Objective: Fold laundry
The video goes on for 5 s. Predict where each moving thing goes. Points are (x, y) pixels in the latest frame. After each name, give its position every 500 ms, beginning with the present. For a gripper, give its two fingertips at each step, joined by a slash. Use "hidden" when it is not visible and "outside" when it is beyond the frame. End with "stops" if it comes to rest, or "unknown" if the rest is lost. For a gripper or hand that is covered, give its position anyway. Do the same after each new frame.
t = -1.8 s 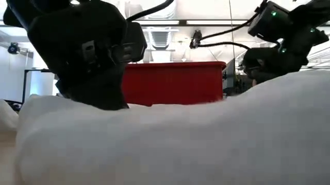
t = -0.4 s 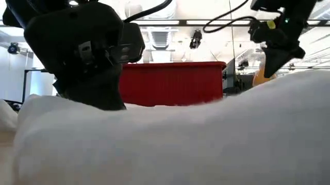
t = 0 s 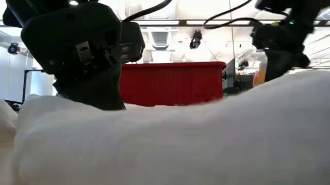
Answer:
white linen shirt: (174, 138) (174, 138) (174, 138) (174, 138) (177, 135) (189, 125) (190, 122) (182, 127) (178, 128) stops
left gripper: (119, 126)/(126, 124) (117, 125)/(124, 123) (116, 124)/(123, 122) (115, 123)/(123, 121) (115, 123)/(122, 121) (113, 122)/(120, 120) (109, 122)/(116, 120) (89, 121)/(96, 119) (76, 120)/(86, 119) (72, 109)/(95, 109) (107, 88)/(84, 83)
right gripper: (263, 89)/(272, 90) (294, 102)/(310, 103) (302, 113)/(319, 113) (308, 114)/(313, 114) (316, 96)/(320, 96) (313, 60)/(317, 60) (298, 46)/(302, 45) (293, 47)/(299, 44) outside outside outside

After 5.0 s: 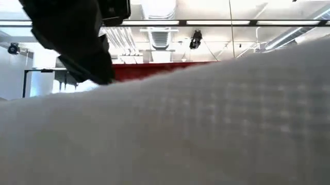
white linen shirt: (179, 126) (179, 126) (180, 125) (182, 120) (183, 106) (183, 102) (180, 100) (176, 98) (181, 99) (197, 108) (197, 108)
left gripper: (107, 88)/(84, 83) (124, 82)/(86, 80) (124, 82)/(86, 80) (126, 80)/(87, 79) (137, 67)/(113, 69) (146, 89)/(127, 89) (148, 99)/(135, 99) (148, 103)/(142, 103) (148, 106)/(144, 106) stops

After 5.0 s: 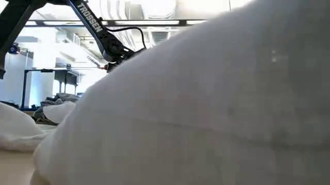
white linen shirt: (197, 108) (198, 107) (194, 113) (193, 114) (193, 114) (193, 114) (189, 110) (186, 106) (190, 106) (190, 106) (186, 104)
left gripper: (148, 106)/(144, 106) (150, 98)/(144, 98) (150, 75)/(137, 75) (146, 70)/(130, 70) (84, 93)/(84, 92) (8, 123)/(28, 121) (4, 104)/(15, 103) (0, 85)/(3, 84) (63, 63)/(86, 62) (130, 81)/(147, 80) (144, 95)/(160, 94)
right gripper: outside outside outside outside outside (294, 59)/(312, 59) (294, 64)/(312, 64) (294, 69)/(312, 69) (267, 70)/(285, 70) (237, 73)/(255, 73) (224, 75)/(242, 75)

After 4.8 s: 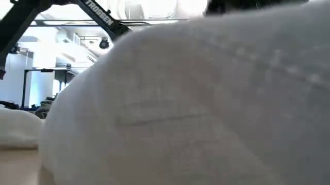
white linen shirt: (190, 106) (181, 101) (172, 96) (165, 92) stops

